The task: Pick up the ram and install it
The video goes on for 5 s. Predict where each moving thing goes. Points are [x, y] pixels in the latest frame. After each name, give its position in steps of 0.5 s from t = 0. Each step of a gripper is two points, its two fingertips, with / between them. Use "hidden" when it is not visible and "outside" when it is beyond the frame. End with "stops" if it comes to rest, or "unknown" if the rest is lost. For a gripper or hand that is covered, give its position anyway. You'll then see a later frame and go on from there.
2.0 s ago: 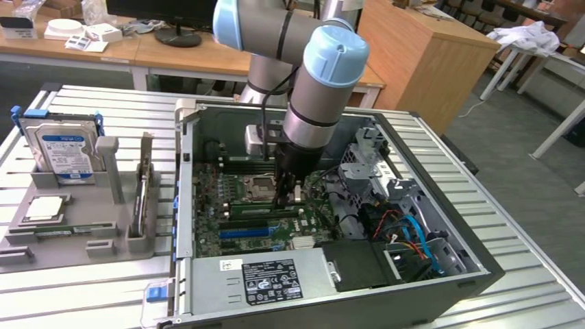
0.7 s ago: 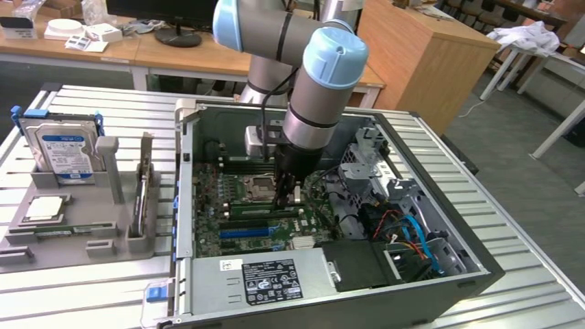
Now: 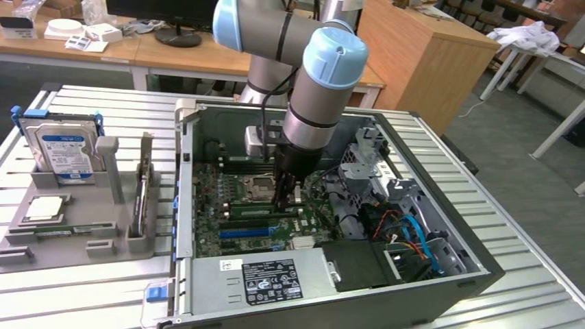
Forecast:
gripper: [276, 206]/[277, 211] [276, 205]/[277, 212] [276, 205]/[277, 212] [277, 201]/[279, 208] [279, 195]/[280, 202] [281, 189]/[282, 195] [282, 183]/[284, 189] [284, 177]/[286, 183] [286, 168]/[288, 175] [288, 162]/[290, 168] [290, 156]/[292, 163]

